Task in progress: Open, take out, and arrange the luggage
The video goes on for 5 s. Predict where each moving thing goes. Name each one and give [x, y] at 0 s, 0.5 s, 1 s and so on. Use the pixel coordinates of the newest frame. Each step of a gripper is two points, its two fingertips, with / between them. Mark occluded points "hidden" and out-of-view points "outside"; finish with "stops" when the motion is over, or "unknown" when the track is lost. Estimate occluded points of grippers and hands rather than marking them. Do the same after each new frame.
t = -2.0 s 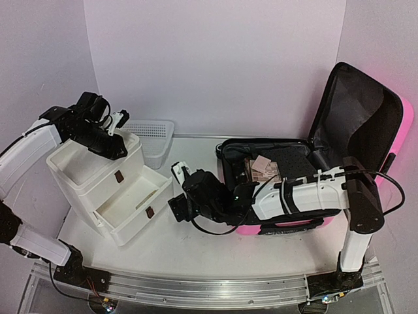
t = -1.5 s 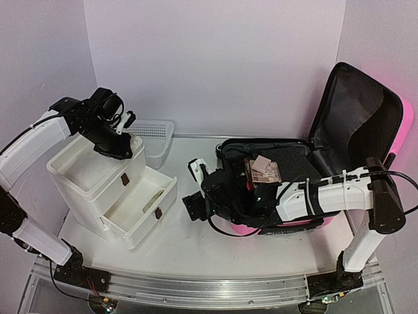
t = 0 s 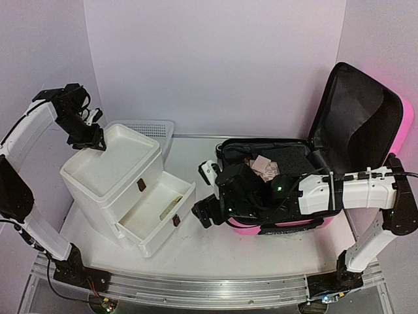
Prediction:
white middle drawer: [155, 213] [166, 210] [156, 206] [154, 202] [159, 207] [163, 214] [163, 214] [155, 209] [152, 208] [152, 208] [131, 200]
beige cosmetic tube: [171, 207] [182, 203] [171, 200] [165, 194] [172, 200] [175, 209] [175, 209] [168, 201] hidden hidden hidden
robot's left gripper: [93, 149]/[105, 150] [98, 155]/[103, 155] [94, 153]/[99, 153] [88, 152]/[92, 152] [97, 153]/[101, 153] stops
robot's right gripper: [194, 210]/[219, 196] [195, 211]/[218, 203] [176, 213]/[198, 205] [173, 206]/[197, 197] [205, 201]/[226, 190] [174, 179]/[193, 172] [201, 185]/[222, 175] [192, 196]/[211, 184] [185, 193]/[205, 184] [186, 213]/[204, 199] [154, 209]/[171, 197]

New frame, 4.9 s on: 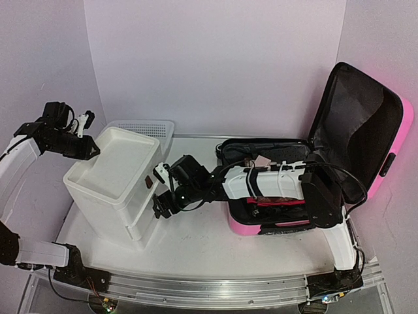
white top drawer: [119, 182] [118, 181] [120, 183] [121, 183] [124, 185] [143, 192] [164, 199] stops
robot's right gripper: [154, 210]/[171, 198] [155, 207]/[174, 195] [154, 196]/[165, 177] [150, 188]/[155, 180] [155, 191]/[156, 190] [176, 199]/[176, 198] [204, 206]/[204, 205] [225, 201]/[249, 185] [259, 154]/[285, 161] [252, 158]/[275, 167] [255, 163]/[273, 168]

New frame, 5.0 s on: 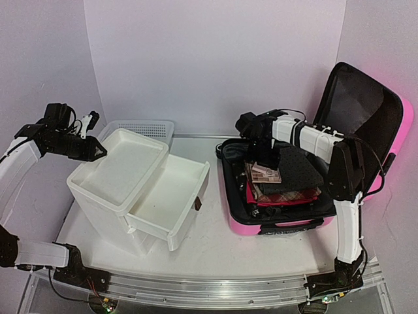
small pink compact: [261, 167] [264, 169] [271, 164] [226, 160] [193, 187] [160, 215] stops
robot's right gripper: [256, 163]/[273, 168] [259, 164]/[274, 170] [265, 160]/[278, 164] [225, 160]/[235, 157] [165, 195]/[176, 188] [157, 222]/[166, 209] [154, 221]/[165, 207] [156, 209]/[175, 187] [247, 159]/[274, 155] [253, 178]/[268, 162] [250, 183]/[264, 166]

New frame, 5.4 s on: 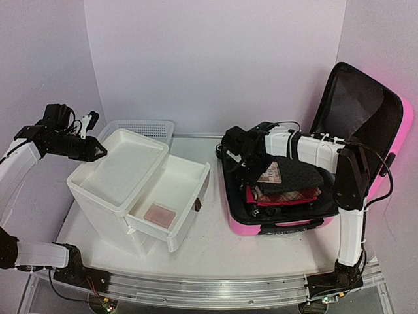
eyeshadow palette: [266, 171] [276, 170] [281, 171] [279, 175] [280, 175] [280, 174] [276, 171] [270, 167] [265, 165] [263, 163] [263, 155]
robot's right gripper: [253, 181]/[266, 162] [265, 175]/[279, 153] [285, 180]/[309, 166] [273, 179]/[293, 186] [285, 164]/[298, 176] [285, 168]/[297, 182] [281, 164]/[289, 179] [278, 160]/[283, 171] [274, 162]/[278, 172] [277, 159]/[278, 162] [276, 155]/[277, 158]

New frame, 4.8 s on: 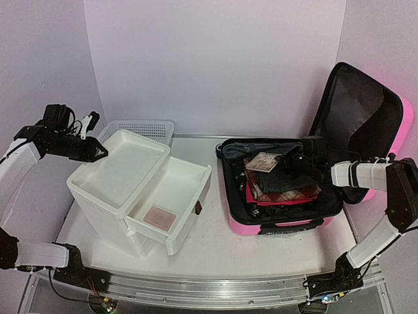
white drawer cabinet: [120, 192] [120, 192] [120, 192] [120, 192] [120, 192] [120, 192] [120, 192] [119, 191] [117, 190] [107, 193] [97, 195]
white middle drawer: [129, 203] [129, 203] [129, 203] [129, 203] [129, 203] [129, 203] [129, 203] [129, 203] [127, 202] [115, 203] [104, 204]
white top drawer: [167, 203] [167, 203] [167, 203] [167, 203] [167, 203] [167, 203] [167, 203] [165, 202] [145, 195] [125, 192] [105, 189]
small pink compact: [159, 218] [159, 218] [160, 218] [160, 218] [160, 218] [160, 218] [160, 218] [158, 217] [144, 209] hidden hidden
eyeshadow palette: [264, 162] [262, 147] [225, 161] [188, 174] [169, 185] [170, 192] [170, 192] [168, 192] [155, 186] hidden hidden
robot's left gripper: [104, 154]/[108, 154] [104, 154]/[108, 154] [104, 154]/[108, 154] [104, 154]/[108, 154] [104, 154]/[107, 154] [104, 154]/[107, 154] [103, 154]/[107, 154] [104, 154]/[107, 154] [101, 154]/[105, 154] [100, 154]/[104, 153] [83, 156]/[91, 155]
robot's right gripper: [277, 158]/[278, 161] [277, 142]/[277, 145] [213, 148]/[215, 152] [196, 169]/[200, 172] [179, 173]/[182, 175] [171, 168]/[191, 176] [214, 202]/[241, 186] [200, 217]/[213, 194] [170, 212]/[184, 190] [145, 197]/[159, 175] [134, 207]/[146, 188]

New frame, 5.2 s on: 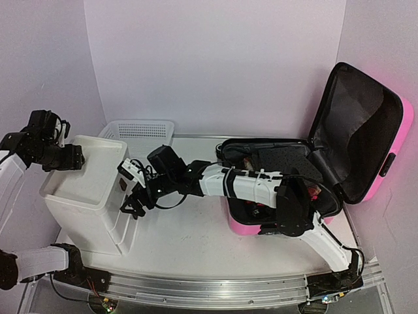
white drawer cabinet: [92, 196] [77, 200] [64, 203] [64, 203] [64, 202] stops
white middle drawer: [99, 205] [83, 207] [71, 208] stops
white top drawer: [95, 188] [76, 191] [60, 194] [60, 194] [60, 193] stops
white perforated basket: [135, 143] [135, 143] [135, 143] [135, 143] [135, 145] [135, 150] [141, 155] [159, 162] [168, 160] [168, 172] [168, 179]
robot's left gripper: [64, 162]/[85, 161] [53, 144]/[76, 140] [85, 156]/[104, 153] [119, 158]/[137, 160] [158, 135]/[177, 140] [163, 160]/[171, 163] [174, 168]/[178, 169] [195, 158]/[200, 157] [211, 174]/[216, 174] [210, 187]/[232, 186] [163, 164]/[176, 164]
robot's right gripper: [121, 211]/[133, 193] [102, 215]/[117, 198] [126, 183]/[148, 169] [211, 185]/[234, 172] [255, 187]/[280, 172] [277, 189]/[302, 176] [273, 194]/[298, 180] [278, 190]/[303, 177] [283, 190]/[308, 178] [281, 192]/[306, 179] [276, 197]/[301, 183]

